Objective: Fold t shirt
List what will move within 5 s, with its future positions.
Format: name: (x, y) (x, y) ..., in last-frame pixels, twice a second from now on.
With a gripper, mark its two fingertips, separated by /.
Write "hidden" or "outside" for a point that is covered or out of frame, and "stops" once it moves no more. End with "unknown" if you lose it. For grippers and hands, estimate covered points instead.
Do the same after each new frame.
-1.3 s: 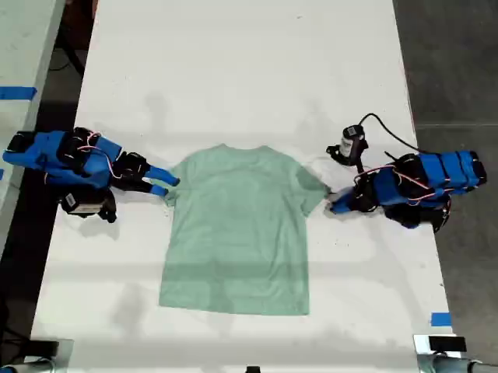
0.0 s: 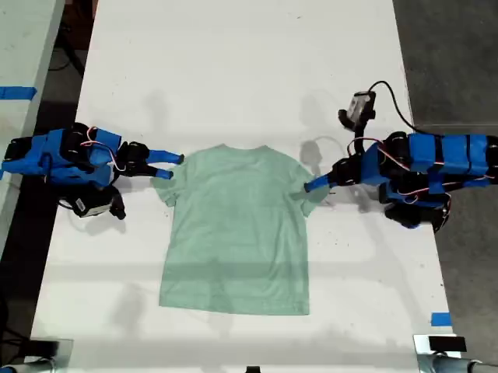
robot's left gripper: (175, 177)/(185, 169) (174, 176)/(176, 174) (174, 176)/(176, 174) (174, 175)/(176, 173) (174, 174)/(175, 173) (174, 171)/(175, 171) (171, 191)/(175, 187) (157, 182)/(169, 178) (158, 187)/(168, 183) (161, 193)/(166, 190) (166, 192)/(168, 190)
robot's right gripper: (329, 184)/(311, 185) (331, 179)/(313, 178) (322, 187)/(320, 187) (290, 164)/(288, 164) (249, 194)/(238, 198) (267, 173)/(249, 179) (326, 194)/(311, 195) (327, 195)/(313, 195) (329, 196)/(315, 196) stops

